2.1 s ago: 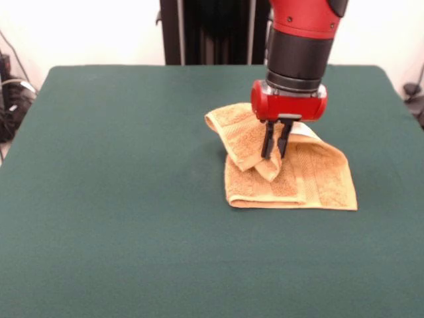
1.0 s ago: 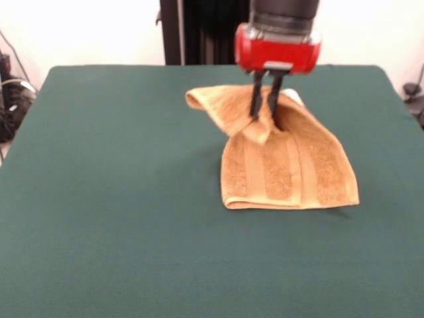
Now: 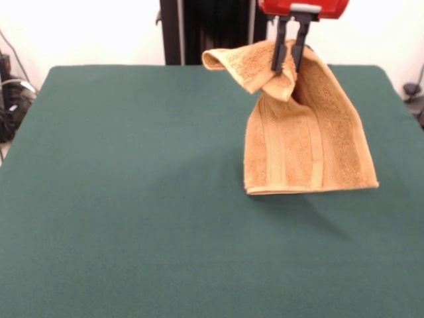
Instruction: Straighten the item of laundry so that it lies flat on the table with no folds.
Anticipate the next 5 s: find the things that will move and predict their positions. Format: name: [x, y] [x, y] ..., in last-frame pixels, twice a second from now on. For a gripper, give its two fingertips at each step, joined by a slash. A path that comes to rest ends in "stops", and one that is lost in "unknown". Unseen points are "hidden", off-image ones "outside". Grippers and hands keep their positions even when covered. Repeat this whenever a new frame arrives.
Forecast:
orange towel: [299, 123] [293, 123] [290, 124] [307, 125] [324, 125] [331, 142] stops
gripper: [287, 72]/[287, 71] [272, 74]/[272, 73] [272, 76]/[271, 76] [306, 73]/[306, 73] [322, 69]/[321, 69] [339, 72]/[311, 70] [330, 75]/[302, 72] [325, 92]/[298, 89] [330, 133]/[301, 130] [306, 161]/[277, 157] [269, 185]/[242, 180]

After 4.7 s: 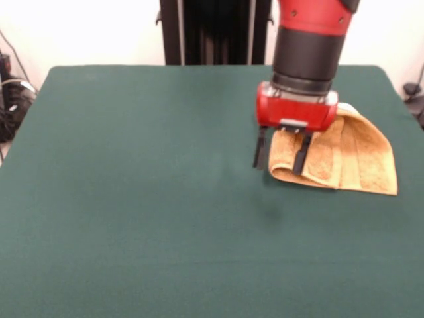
gripper: [291, 174]/[263, 170] [256, 191]/[231, 185] [257, 190]/[232, 185] [286, 171]/[259, 166] [303, 161]/[274, 156] [304, 165]/[277, 161] [294, 181]/[269, 177] [290, 189]/[265, 185] stops

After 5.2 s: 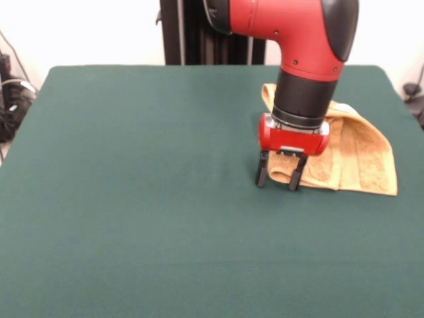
gripper: [290, 188]/[266, 184] [291, 187]/[266, 183] [291, 187]/[266, 183] [291, 186]/[267, 183] [293, 184]/[269, 180] [301, 167]/[276, 163] [303, 159]/[277, 154] [303, 158]/[277, 154] [293, 161]/[268, 157] [285, 169]/[262, 165] [286, 169]/[264, 166]

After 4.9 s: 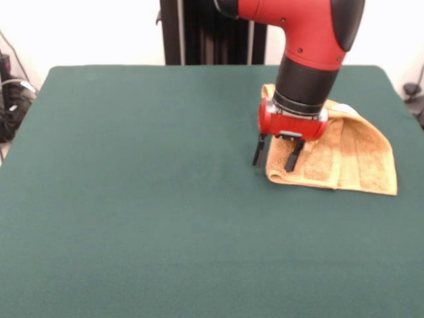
orange towel: [331, 144] [331, 144] [329, 144] [319, 150] [301, 168] [293, 184] [296, 197] [298, 216] [289, 239] stops
gripper: [286, 170]/[262, 165] [281, 169]/[281, 169] [279, 169]/[279, 169] [266, 170]/[266, 170] [250, 189]/[250, 189] [270, 209]/[270, 209] [288, 222]/[288, 222] [281, 250]/[281, 250] [270, 266]/[241, 262] [243, 269]/[205, 262] [242, 266]/[204, 259]

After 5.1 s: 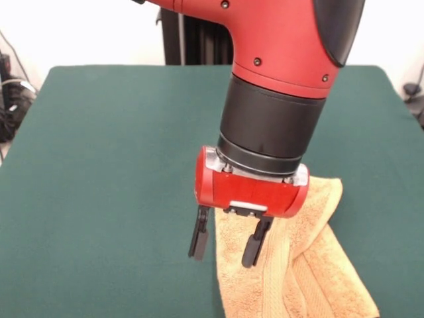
gripper: [242, 265]/[204, 258] [247, 238]/[209, 231] [242, 216]/[208, 210] [242, 208]/[212, 203] [263, 198]/[234, 194] [293, 193]/[265, 190] [299, 192]/[272, 188] [302, 195]/[274, 191] [316, 196]/[289, 193] [331, 195]/[304, 191] [343, 193]/[316, 189]

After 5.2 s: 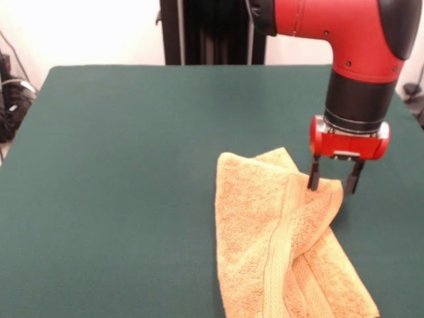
orange towel: [288, 240] [288, 240] [286, 240] [285, 240] [285, 240] [285, 240] [285, 240] [285, 240] [284, 240] [273, 241] [265, 242]
gripper: [346, 193]/[319, 189] [338, 200]/[311, 196] [328, 213]/[301, 208] [328, 213]/[300, 208] [328, 213]/[301, 208] [328, 211]/[301, 206] [328, 211]/[301, 206] [313, 209]/[313, 208] [312, 208]/[312, 208] [277, 199]/[276, 198] [158, 188]/[157, 188]

